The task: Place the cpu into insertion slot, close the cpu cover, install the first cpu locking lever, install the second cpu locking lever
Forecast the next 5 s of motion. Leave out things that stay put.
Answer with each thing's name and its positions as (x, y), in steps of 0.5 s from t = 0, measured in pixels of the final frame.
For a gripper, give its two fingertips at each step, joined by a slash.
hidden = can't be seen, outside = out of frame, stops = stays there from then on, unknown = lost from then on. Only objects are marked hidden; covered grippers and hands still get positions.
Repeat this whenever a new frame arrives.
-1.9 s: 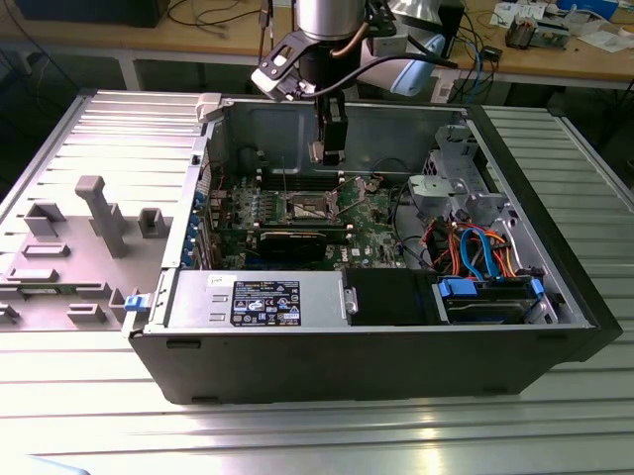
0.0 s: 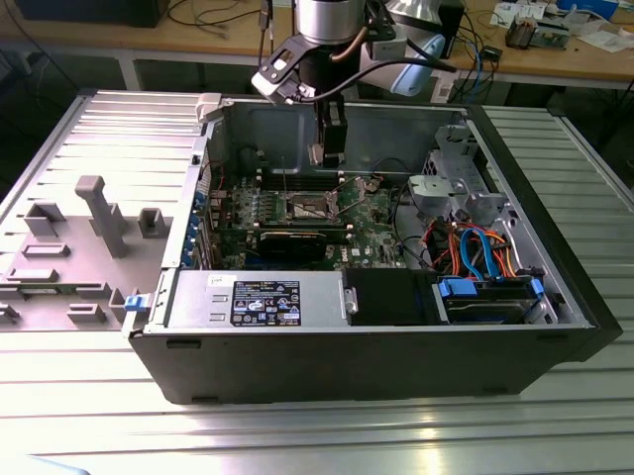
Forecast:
silver square CPU: (326, 154) (326, 156) (326, 157) (325, 159) (325, 161) (325, 163) (325, 165) (324, 169) stops
gripper: (328, 173)/(324, 154) (328, 175)/(324, 155) (328, 176)/(324, 157) (327, 178)/(324, 158) (327, 180)/(323, 160) (327, 181)/(323, 162) (327, 183)/(323, 164) (327, 187)/(323, 168) stops

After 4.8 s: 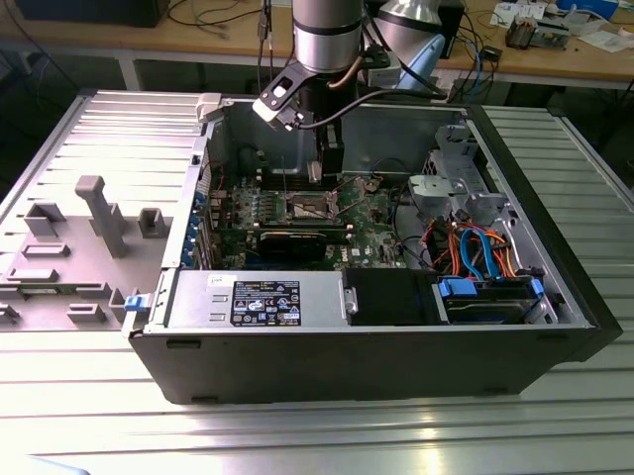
silver square CPU: (324, 172) (324, 173) (323, 177) (322, 183) (321, 184) (321, 184) (321, 185) (319, 187) (316, 189) (312, 191) (311, 191)
gripper: (326, 190)/(323, 171) (326, 191)/(323, 171) (326, 194)/(322, 175) (324, 201)/(321, 181) (323, 201)/(321, 182) (323, 201)/(321, 182) (323, 202)/(321, 182) (319, 206)/(317, 186) (314, 207)/(313, 188) stops

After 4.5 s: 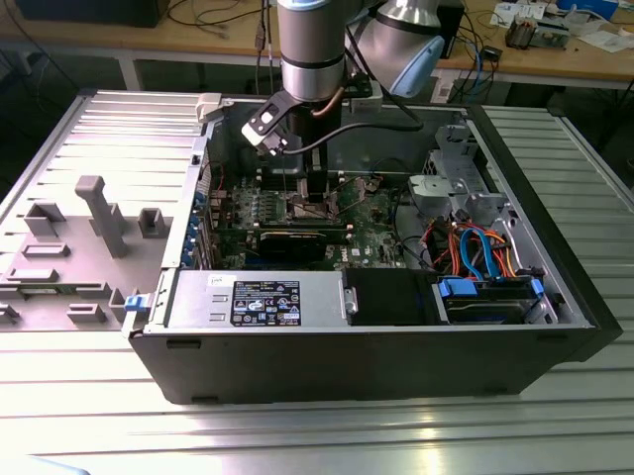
silver square CPU: (312, 191) (311, 191) (310, 192) (309, 192) (308, 196) (308, 199) (308, 202) stops
gripper: (314, 207)/(312, 188) (313, 207)/(312, 188) (312, 207)/(310, 188) (309, 210)/(307, 191) (308, 215)/(307, 196) (308, 218)/(307, 199) (308, 222)/(307, 203) stops

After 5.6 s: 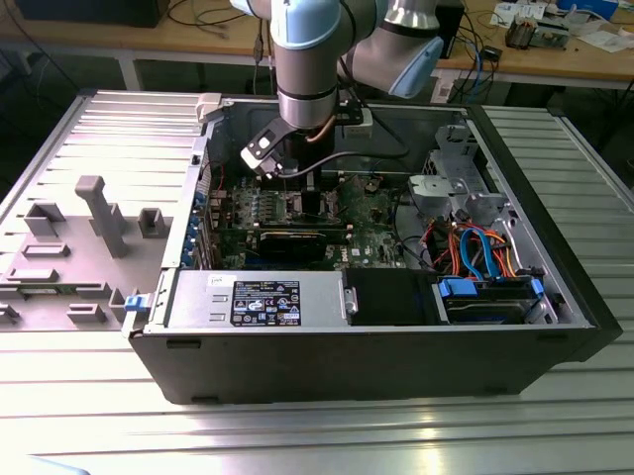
gripper: (309, 225)/(308, 203) (309, 225)/(308, 201) (309, 219)/(308, 197) (309, 212)/(308, 203) (309, 208)/(309, 207) (309, 208)/(309, 207) (309, 208)/(309, 207) (309, 208)/(309, 207) (308, 206)/(308, 206) (306, 198)/(306, 198) (306, 185)/(306, 185)

